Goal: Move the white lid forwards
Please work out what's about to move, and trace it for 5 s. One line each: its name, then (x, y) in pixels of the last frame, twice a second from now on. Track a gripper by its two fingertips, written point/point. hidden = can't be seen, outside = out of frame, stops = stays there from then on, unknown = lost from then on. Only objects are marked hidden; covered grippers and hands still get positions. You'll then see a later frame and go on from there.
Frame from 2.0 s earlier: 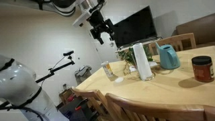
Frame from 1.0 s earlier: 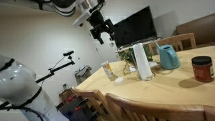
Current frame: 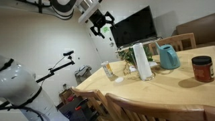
gripper: (115, 29)/(105, 38) (113, 32)/(105, 41) (112, 37)/(104, 46) (109, 42)/(101, 48) (108, 49)/(100, 55) (110, 59)/(102, 63) (115, 68)/(106, 70) (117, 70)/(107, 72) (114, 71)/(105, 72) (109, 72)/(100, 71) (109, 76)/(100, 74)

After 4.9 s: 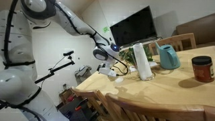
gripper: (108, 76)/(100, 74) (113, 74)/(104, 72) (114, 73)/(106, 71) (114, 73)/(105, 72) (115, 79)/(107, 76) (115, 80)/(109, 75) (116, 77)/(111, 73) (119, 80)/(114, 77) (121, 82)/(118, 78) stops

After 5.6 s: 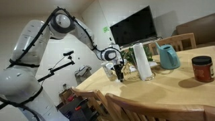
white round lid: (120, 80) (120, 79) (119, 77) (115, 76) (112, 78) (109, 79) (106, 78) (105, 78) (104, 79) (104, 79) (107, 79)
gripper: (122, 82)/(119, 79) (121, 80)/(121, 80) (121, 79)/(121, 79) (118, 77)/(118, 77) (113, 79)/(113, 79) (107, 78)/(107, 78) (102, 76)/(102, 76) (102, 77)/(102, 77) (101, 77)/(101, 77) (100, 76)/(100, 76) (103, 77)/(103, 77)

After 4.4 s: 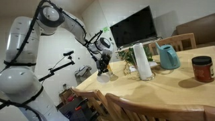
white round lid: (103, 79) (107, 79) (109, 80) (111, 80) (112, 81) (113, 82) (114, 82) (114, 82) (116, 82) stops
gripper: (99, 76)/(99, 76) (103, 77)/(103, 77) (105, 77)/(105, 77) (106, 78)/(107, 78) (108, 78)/(108, 78) (109, 79)/(109, 79) (111, 79)/(111, 79) (111, 79)/(111, 79) (113, 79)/(113, 79) (113, 79)/(113, 79) (112, 80)/(112, 80)

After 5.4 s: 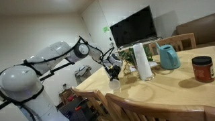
white round lid: (115, 85) (115, 84) (115, 85) (115, 85) (116, 85) (116, 86) (116, 86) (116, 87) (116, 89) (116, 91) (117, 93)
gripper: (111, 81)/(111, 81) (112, 80)/(112, 80) (112, 80)/(112, 81) (113, 81)/(113, 81) (113, 81)/(113, 81) (114, 82)/(114, 82) (114, 83)/(114, 83) (114, 83)/(114, 83) (113, 82)/(114, 83) (111, 79)/(114, 85) (110, 76)/(115, 86)

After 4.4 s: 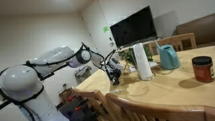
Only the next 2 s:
gripper: (112, 80)/(114, 85) (110, 76)/(115, 86) (113, 79)/(117, 87) (116, 76)/(120, 83) (114, 71)/(120, 77)

